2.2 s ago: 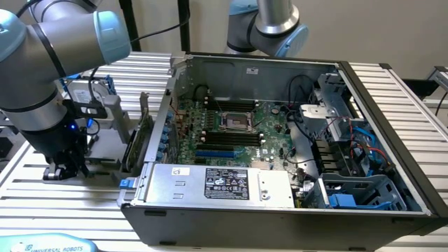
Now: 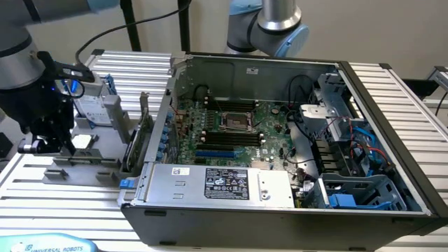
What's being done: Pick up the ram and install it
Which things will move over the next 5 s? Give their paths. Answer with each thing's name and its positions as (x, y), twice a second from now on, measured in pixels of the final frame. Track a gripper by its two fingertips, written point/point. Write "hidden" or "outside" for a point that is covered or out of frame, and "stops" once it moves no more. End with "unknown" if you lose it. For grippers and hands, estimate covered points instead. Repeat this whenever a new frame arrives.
green RAM stick: (66, 153) (66, 145) (66, 137) (73, 129) (81, 120) (89, 112) (103, 104) (118, 98) (132, 97) (145, 96) (158, 96)
gripper: (69, 152)/(68, 153) (67, 145)/(67, 146) (70, 137)/(69, 138) (77, 128)/(76, 130) (86, 119)/(85, 121) (96, 110)/(96, 112) (108, 102)/(107, 104) (122, 98)/(122, 99) (138, 95)/(137, 96) (152, 94)/(152, 96) (167, 95)/(166, 96)

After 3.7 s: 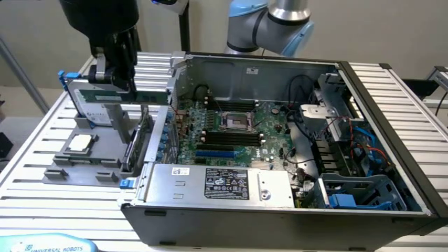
green RAM stick: (125, 97) (137, 96) (150, 96) (165, 96) (182, 97) (195, 95) (205, 94) (212, 90) (218, 87) (223, 85) (225, 86)
gripper: (129, 96)/(128, 98) (144, 94)/(143, 96) (158, 95)/(158, 96) (172, 95)/(172, 96) (186, 95)/(186, 97) (199, 94)/(199, 96) (209, 92)/(209, 93) (217, 89)/(217, 90) (222, 86)/(222, 87) (226, 83)/(226, 85) (229, 85)/(229, 86)

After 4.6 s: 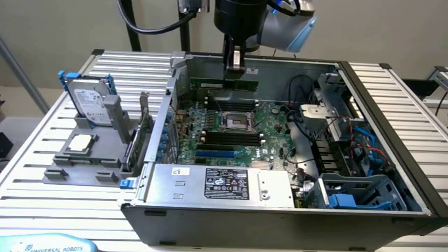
green RAM stick: (224, 85) (225, 87) (227, 89) (228, 91) (228, 92) (229, 93) (229, 93) (229, 94) (230, 97) (232, 100) (234, 104)
gripper: (227, 83)/(227, 84) (230, 85)/(230, 87) (231, 88)/(231, 90) (232, 90)/(232, 91) (232, 90)/(232, 91) (232, 90)/(232, 91) (232, 90)/(232, 91) (232, 92)/(232, 93) (232, 95)/(232, 96) (236, 99)/(236, 101) (240, 103)/(240, 104)

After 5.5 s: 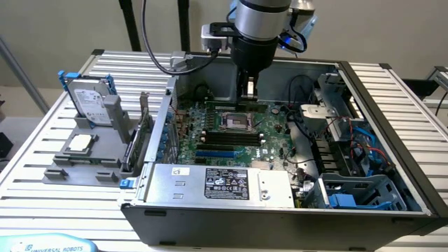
green RAM stick: (236, 107) (236, 111) (236, 114) (235, 117) (235, 119) (235, 122) (235, 126) (235, 129) (235, 132) stops
gripper: (239, 106)/(240, 107) (239, 109)/(239, 111) (239, 112)/(239, 114) (238, 115)/(238, 117) (238, 118)/(238, 119) (238, 121)/(239, 123) (239, 125)/(239, 126) (238, 128)/(238, 129) (238, 131)/(238, 132) stops

